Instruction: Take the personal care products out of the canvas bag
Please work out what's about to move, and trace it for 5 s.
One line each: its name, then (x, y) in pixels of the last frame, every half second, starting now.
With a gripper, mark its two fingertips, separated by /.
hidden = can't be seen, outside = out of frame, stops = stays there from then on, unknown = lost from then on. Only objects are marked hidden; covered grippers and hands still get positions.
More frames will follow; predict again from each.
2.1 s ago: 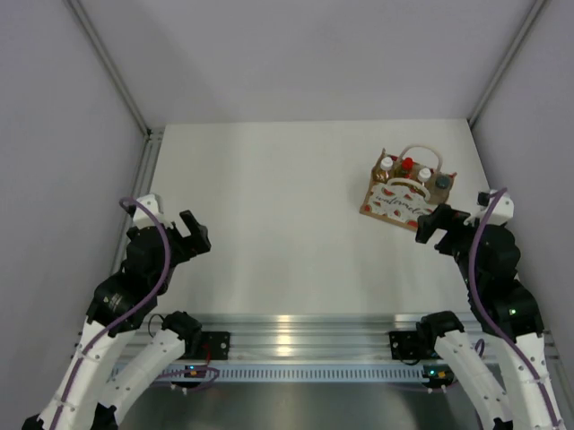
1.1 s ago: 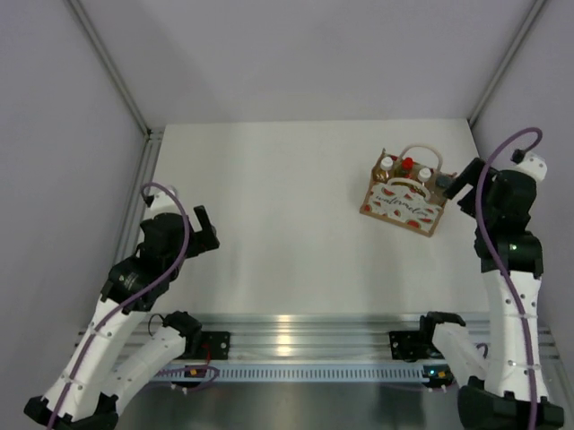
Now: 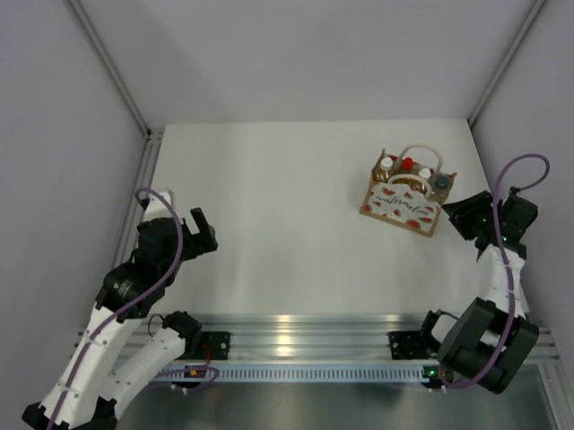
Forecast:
clear bottle with dark cap: (435, 195) (435, 195) (435, 195) (435, 195) (434, 195) (432, 196) (431, 198) (429, 201) stops
robot's left gripper: (179, 238)/(212, 230) (179, 238)/(212, 230) (179, 238)/(212, 230) (208, 224)/(240, 216) (304, 180)/(337, 182) (352, 158)/(383, 166) (375, 161)/(401, 173) (374, 154)/(394, 162) (379, 160)/(391, 165) stops
robot's right gripper: (444, 205)/(450, 216) (445, 200)/(451, 210) (441, 205)/(444, 210) (440, 210)/(441, 210) (439, 211)/(439, 211) (437, 212)/(437, 212) (435, 216)/(435, 216) (432, 219)/(432, 219) (429, 223)/(429, 223) stops

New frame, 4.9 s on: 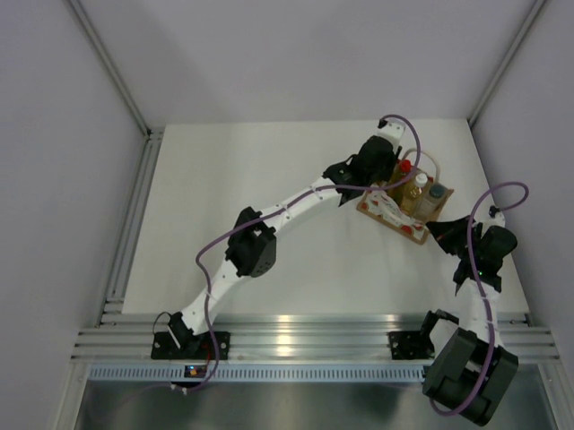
amber bottle with white cap: (381, 178) (379, 172) (359, 152) (307, 155) (258, 184) stops
robot's left gripper: (380, 160)/(390, 164) (379, 155)/(389, 159) (367, 120)/(379, 124) (256, 108)/(269, 107) (241, 168)/(252, 166) (246, 164)/(257, 162) (254, 149)/(282, 147) (349, 134)/(378, 144) (389, 160)/(412, 175) (391, 161)/(413, 174) (397, 168)/(407, 174)

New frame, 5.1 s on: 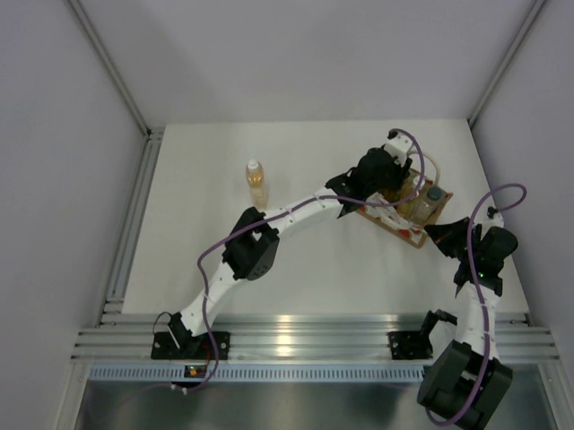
yellow bottle with red cap: (396, 185) (396, 185) (395, 184) (392, 176) (377, 166) (341, 172) (303, 183) (292, 185) stops
robot's left gripper: (397, 168)/(407, 174) (397, 169)/(408, 175) (396, 169)/(407, 175) (397, 152)/(409, 158) (384, 120)/(398, 125) (344, 135)/(357, 140) (297, 158)/(309, 160) (286, 161)/(298, 162) (278, 155)/(307, 156) (311, 137)/(342, 143) (392, 155)/(418, 173)

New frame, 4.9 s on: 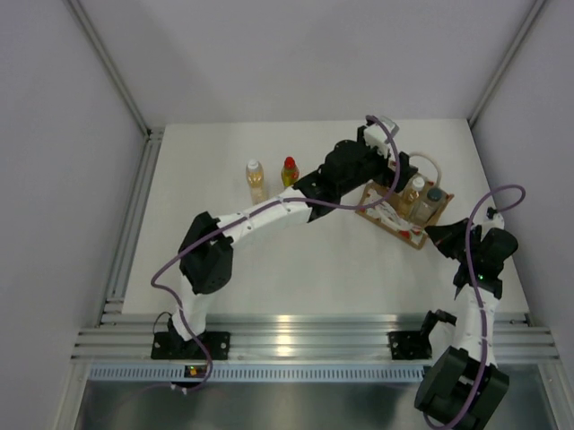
amber bottle with white cap: (408, 198) (408, 198) (408, 198) (408, 198) (405, 198) (405, 197) (405, 190) (400, 179) (375, 156) (310, 146) (314, 171)
robot's left gripper: (388, 150)/(415, 168) (400, 166)/(424, 183) (408, 174)/(428, 189) (411, 179)/(425, 188) (412, 176)/(421, 182) (413, 178)/(421, 183) (413, 170)/(422, 175) (413, 149)/(423, 155) (380, 115)/(392, 120) (307, 109)/(319, 110) (311, 140)/(321, 141)

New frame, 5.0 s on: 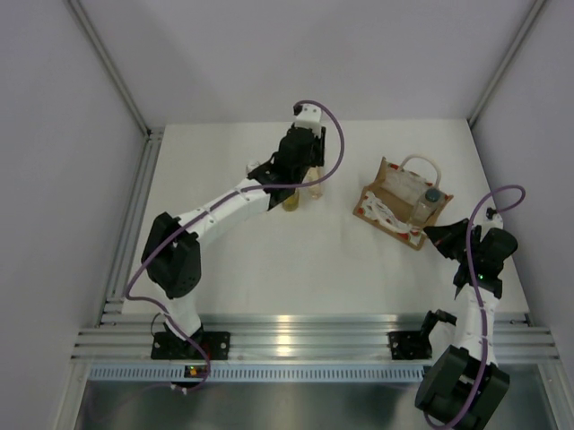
amber bottle with white cap: (314, 173) (327, 191) (331, 193) stops
robot's left gripper: (311, 142)/(322, 143) (326, 165)/(335, 167) (330, 167)/(341, 170) (333, 159)/(359, 166) (390, 125)/(416, 137) (415, 177)/(434, 192) (420, 182)/(441, 198) (419, 188)/(440, 202) (418, 190)/(438, 202) (422, 193)/(436, 201) (416, 192)/(431, 200)

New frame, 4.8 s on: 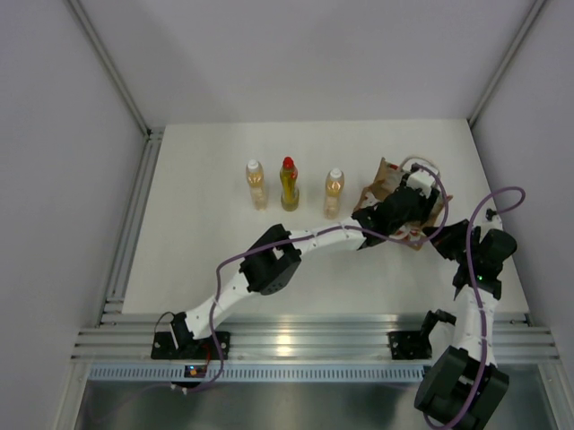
clear bottle with dark cap: (419, 209) (416, 205) (410, 199) (400, 179) hidden hidden hidden (231, 202) stops
robot's left gripper: (419, 192)/(434, 200) (414, 186)/(430, 194) (416, 176)/(431, 186) (409, 146)/(427, 156) (350, 137)/(369, 146) (254, 149)/(275, 149) (195, 185)/(212, 179) (209, 186)/(225, 180) (215, 185)/(231, 181) (215, 182)/(235, 176) (211, 172)/(240, 164)
robot's right gripper: (425, 228)/(426, 228) (425, 228)/(425, 228) (427, 227)/(427, 227) (428, 226)/(428, 227) (430, 224)/(430, 224) (430, 223)/(430, 223) (430, 220)/(430, 220) (429, 220)/(429, 220) (431, 218)/(432, 219) (433, 211)/(435, 216) (433, 200)/(439, 217)

